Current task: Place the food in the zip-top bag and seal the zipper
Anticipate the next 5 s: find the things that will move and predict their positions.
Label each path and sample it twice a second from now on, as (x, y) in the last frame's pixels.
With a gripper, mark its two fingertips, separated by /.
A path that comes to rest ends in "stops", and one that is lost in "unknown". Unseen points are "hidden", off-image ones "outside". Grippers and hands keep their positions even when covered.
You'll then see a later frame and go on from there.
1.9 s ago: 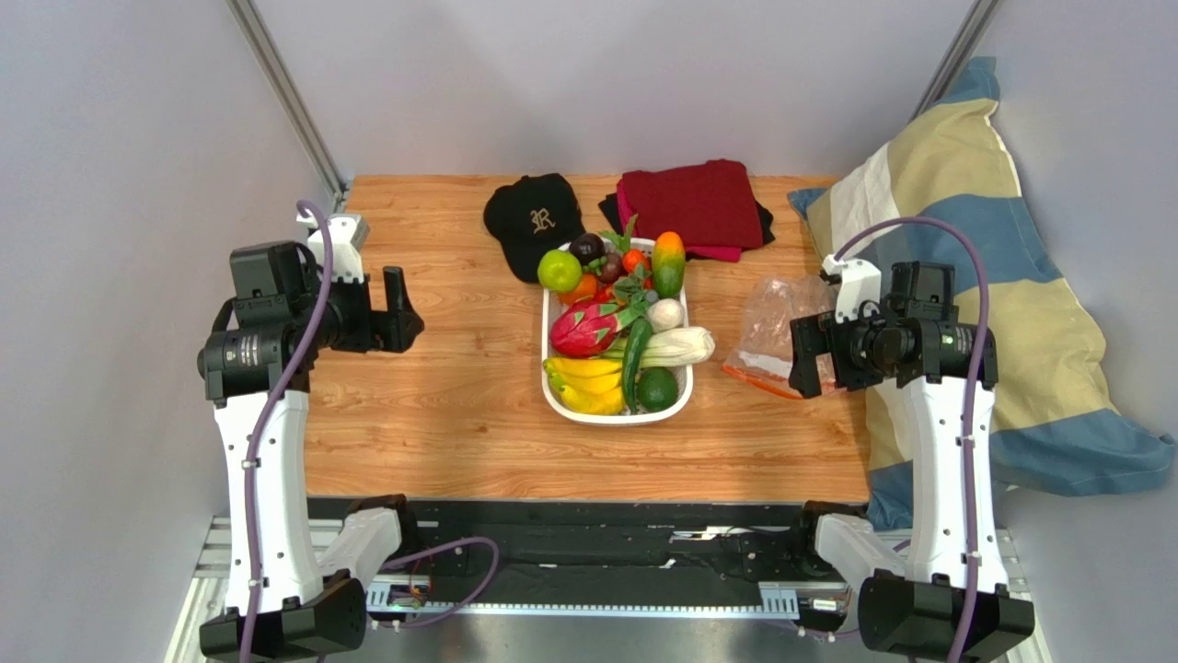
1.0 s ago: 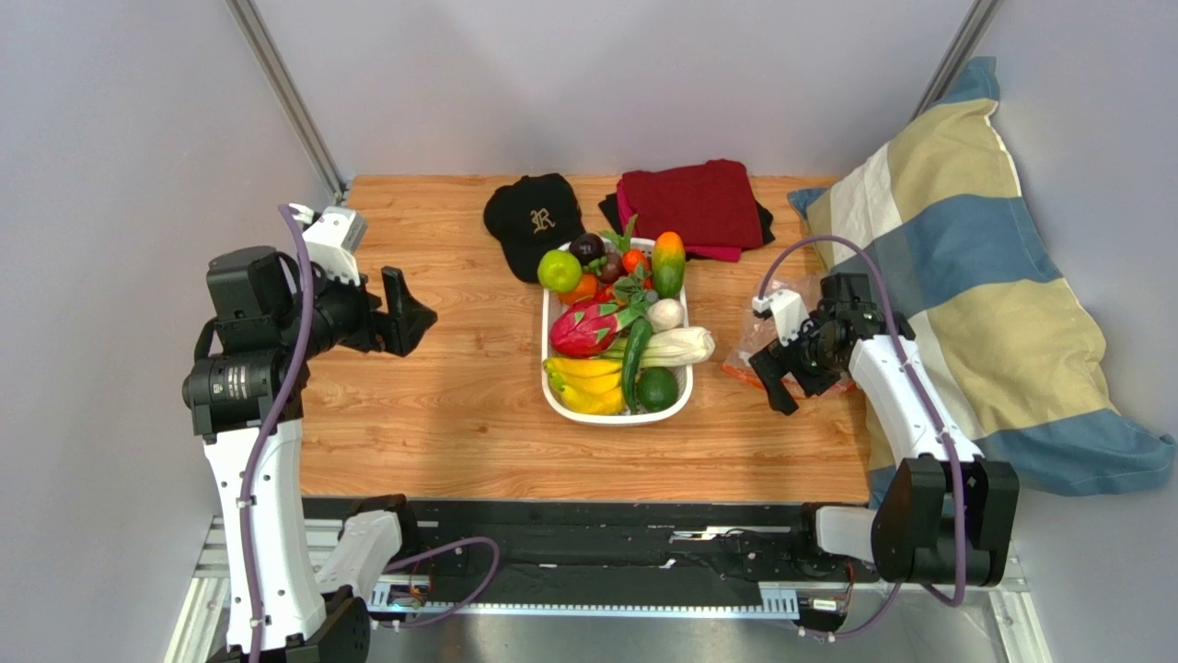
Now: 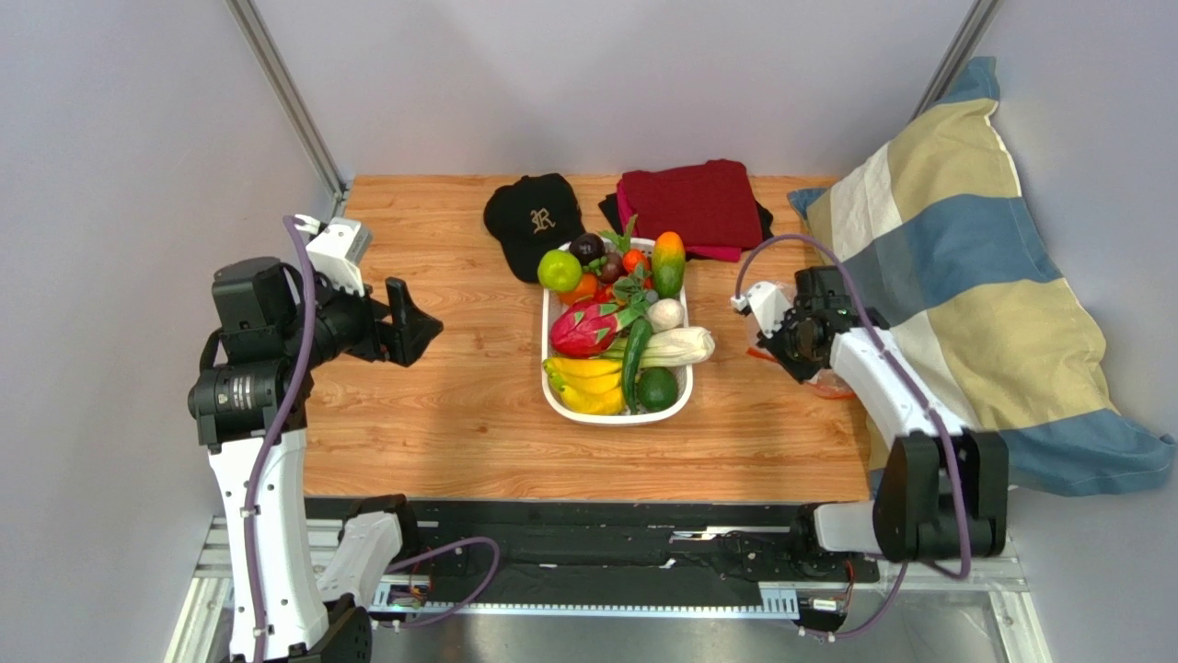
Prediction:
clear zip-top bag with orange zipper: (795, 341) (731, 286) (560, 298) (473, 268) (466, 287) (458, 305) (461, 306) (434, 333) (428, 352) (432, 361) (441, 359)
left gripper: (394, 280)/(442, 326) (399, 300)/(453, 333) (410, 320)/(453, 350) (412, 319)/(451, 343) (432, 319)/(463, 343) (439, 317)/(465, 339) (439, 322)/(440, 328) (406, 338)/(408, 345) (424, 346)/(426, 352) (442, 348)/(444, 354) (453, 346)/(454, 352)
right gripper: (762, 344)/(769, 352) (731, 311)/(733, 319) (580, 297)/(580, 302) (483, 259)/(483, 264) (474, 276)/(474, 282) (461, 295)/(461, 301) (458, 311)/(461, 316) (483, 321)/(498, 328) (542, 311)/(559, 348) (571, 317)/(603, 353) (572, 325)/(610, 351)

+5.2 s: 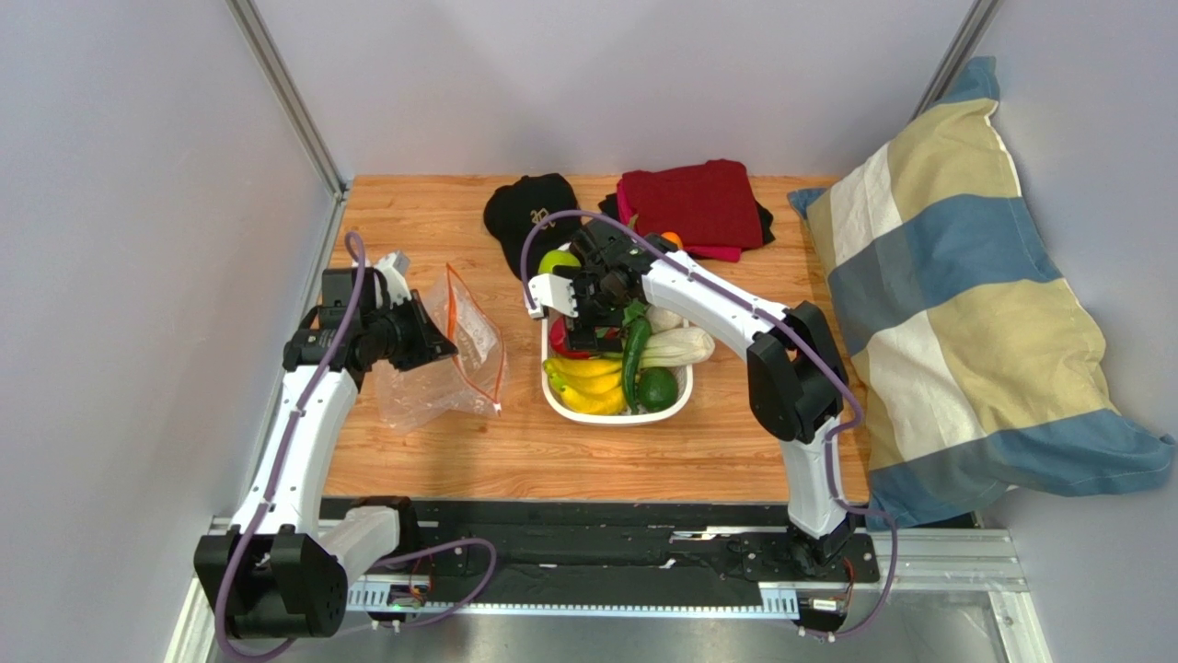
pink dragon fruit: (587, 333) (587, 333) (588, 324) (574, 305) (537, 287) (497, 288) (501, 334) (522, 350) (512, 345) (488, 326) (481, 326)
left gripper: (455, 346)/(455, 352) (456, 346)/(456, 352) (456, 346)/(456, 352) (457, 346)/(457, 352) (460, 346)/(460, 352) (463, 345)/(463, 351) (472, 340)/(472, 345) (497, 337)/(497, 343) (506, 350)/(506, 355) stops
right gripper: (572, 322)/(604, 352) (578, 320)/(602, 350) (586, 307)/(608, 341) (577, 288)/(597, 326) (548, 270)/(553, 306) (512, 270)/(502, 296) (508, 310)/(499, 335) (520, 330)/(515, 358) (511, 330)/(512, 360) (498, 310)/(506, 339) (491, 298)/(516, 338)

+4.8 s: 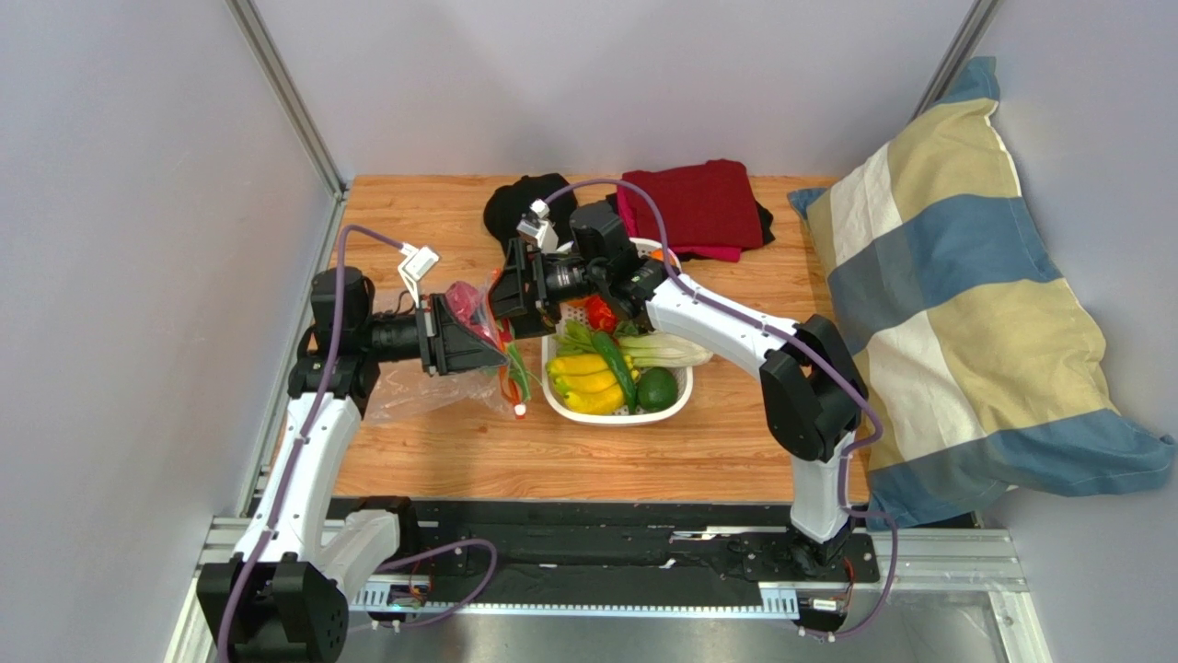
clear zip-top bag with orange zipper: (451, 359) (460, 359) (493, 379) (496, 369) (495, 363) (490, 377) (483, 385) (481, 382) (488, 363) (486, 357) (476, 354)
pink dragon fruit: (479, 324) (484, 328) (504, 384) (507, 380) (512, 376) (505, 395) (500, 402) (498, 400) (501, 387) (490, 383) (480, 382)
left gripper: (506, 355)/(506, 361) (513, 343)/(513, 348) (508, 330)/(508, 335) (505, 321)/(505, 326) (494, 330)/(494, 336) (472, 334)/(472, 339) (464, 347)/(464, 352) (460, 348)/(460, 354) (444, 350)/(444, 355) stops
right gripper: (490, 296)/(508, 337) (493, 300)/(526, 339) (506, 318)/(550, 332) (515, 313)/(535, 318) (518, 320)/(527, 324) (517, 310)/(524, 313) (524, 357)/(536, 359) (518, 380)/(528, 382) (510, 345)/(517, 348) (524, 341)/(530, 344) (556, 267)/(568, 296)

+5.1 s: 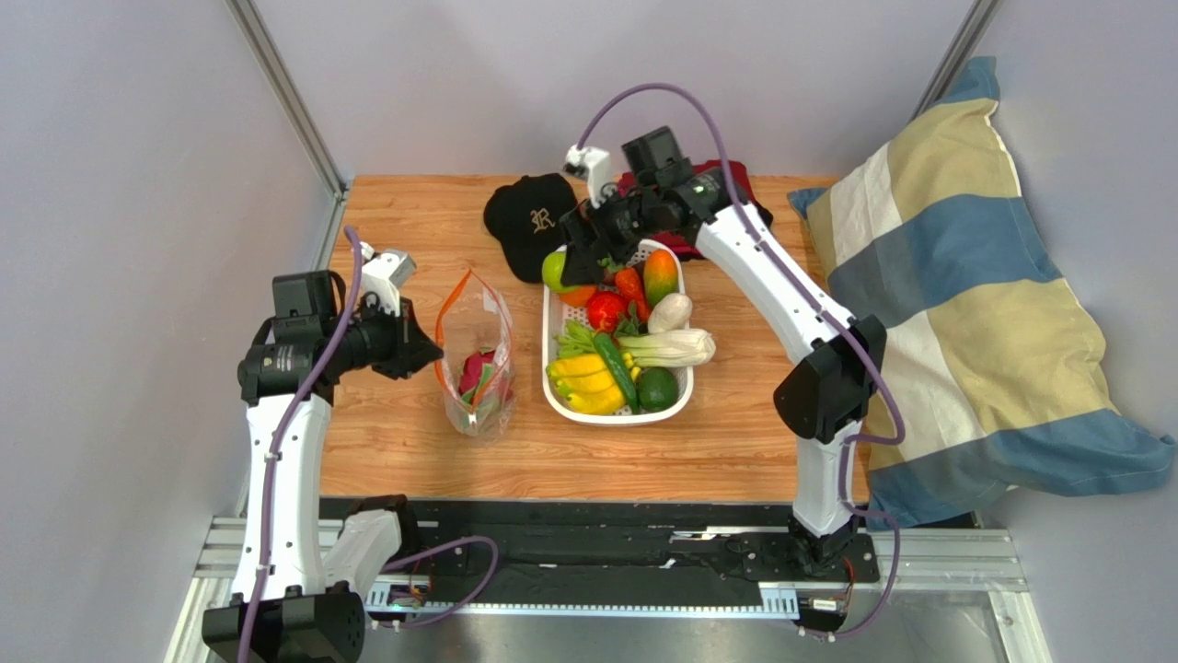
light green pear: (563, 273) (563, 273) (563, 272) (563, 271) (555, 237) (494, 292) (473, 340) stops
left gripper: (442, 350)/(442, 355) (446, 343)/(446, 349) (449, 341)/(449, 346) (449, 341)/(449, 346) (451, 341)/(451, 346) (454, 341)/(454, 346) (455, 340)/(455, 345) stops
right gripper: (561, 252)/(574, 285) (554, 269)/(591, 298) (547, 282)/(586, 298) (547, 282)/(583, 295) (550, 232)/(566, 266) (496, 271)/(504, 320) (488, 287)/(516, 325) (524, 238)/(549, 273) (563, 236)/(591, 261) (569, 247)/(598, 261) (572, 250)/(598, 263)

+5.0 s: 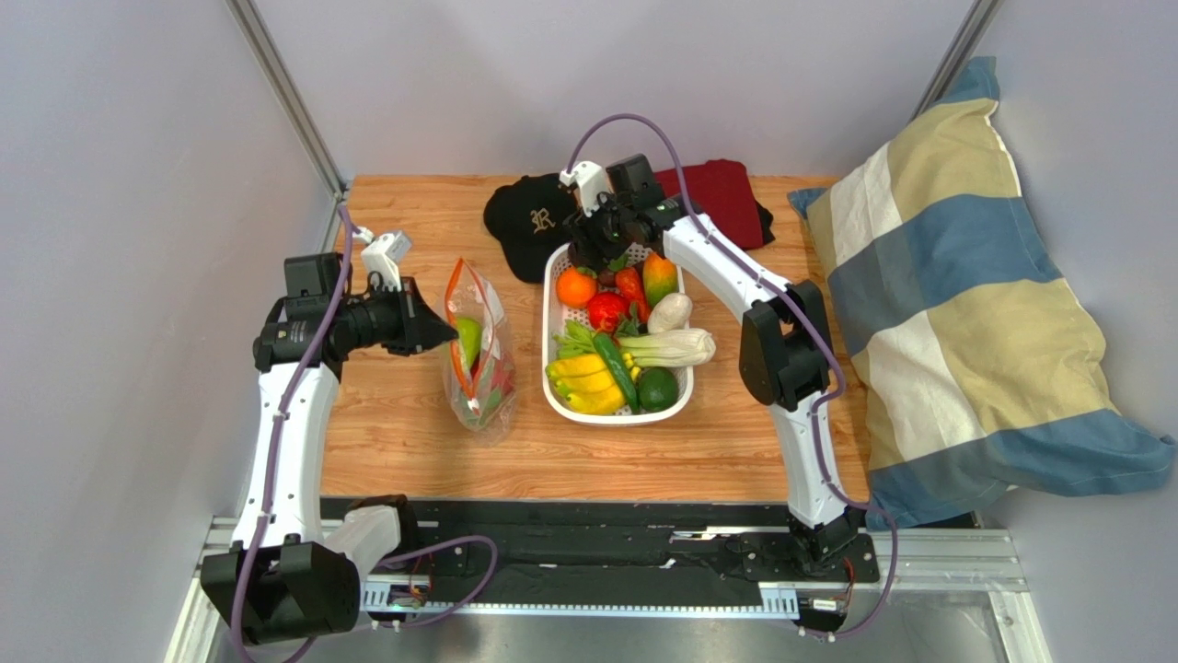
pink dragon fruit: (486, 383) (486, 383) (487, 380) (490, 374) (495, 375) (499, 370) (508, 379) (469, 367) (486, 359) stops
light green pear: (466, 341) (468, 341) (471, 341) (478, 342) (477, 337) (474, 334) (475, 347) (438, 344) (471, 355) stops
dark purple mangosteen: (587, 252) (577, 240) (522, 244) (485, 324) (492, 355) (500, 356) (508, 365) (481, 358) (495, 383) stops
right gripper: (572, 250)/(598, 263) (563, 236)/(587, 254) (525, 230)/(532, 261) (492, 302)/(510, 332) (513, 313)/(533, 325) (522, 312)/(533, 317) (517, 311)/(523, 315) (513, 288)/(520, 294) (550, 278)/(580, 288) (624, 280)/(658, 270) (643, 276)/(672, 265)

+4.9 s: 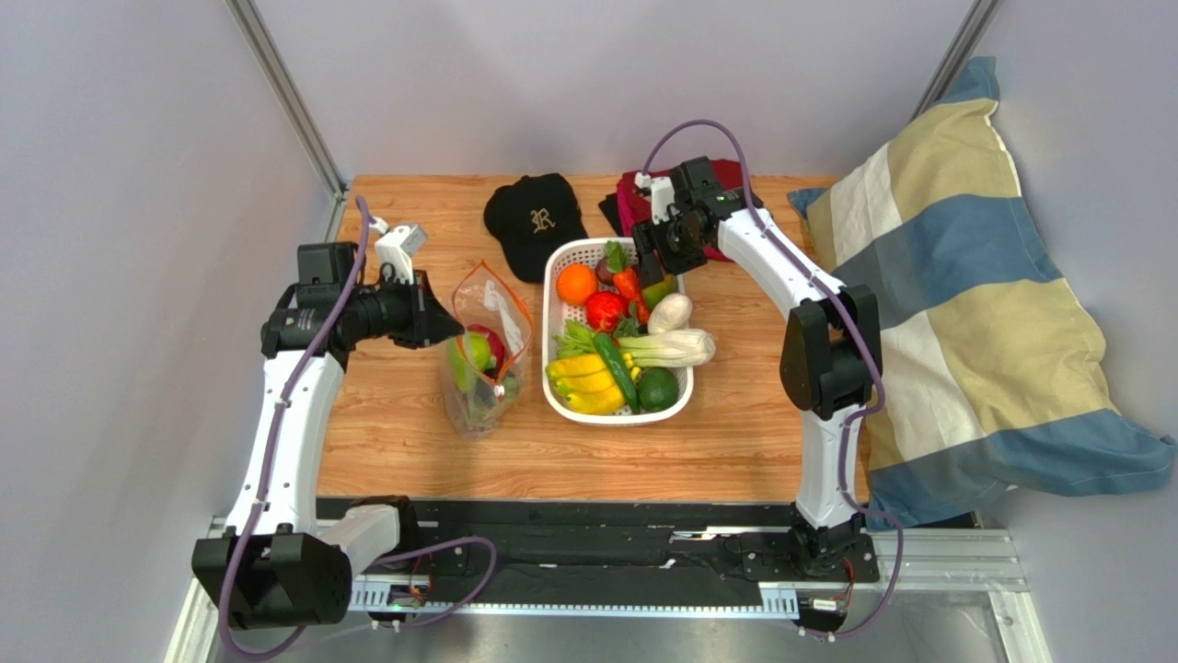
orange and green mango: (659, 278) (632, 238) (508, 292) (503, 335) stops
white radish with green leaves: (670, 315) (663, 304) (661, 304) (661, 304) (661, 304) (661, 304) (656, 304) (649, 295) (580, 240) (509, 275) (512, 341)
left gripper: (464, 328)/(464, 333) (464, 328)/(464, 333) (467, 324)/(467, 330) (471, 320)/(471, 326) (473, 317)/(473, 322) (473, 315)/(473, 321) stops
right gripper: (646, 282)/(675, 269) (621, 232)/(650, 238) (501, 294)/(527, 299) (488, 333)/(521, 331) (609, 271)/(640, 278) (648, 299)/(681, 287) (643, 295)/(671, 286) (637, 274)/(663, 271) (575, 219)/(601, 236) (503, 261)/(533, 282) (495, 331)/(526, 337)

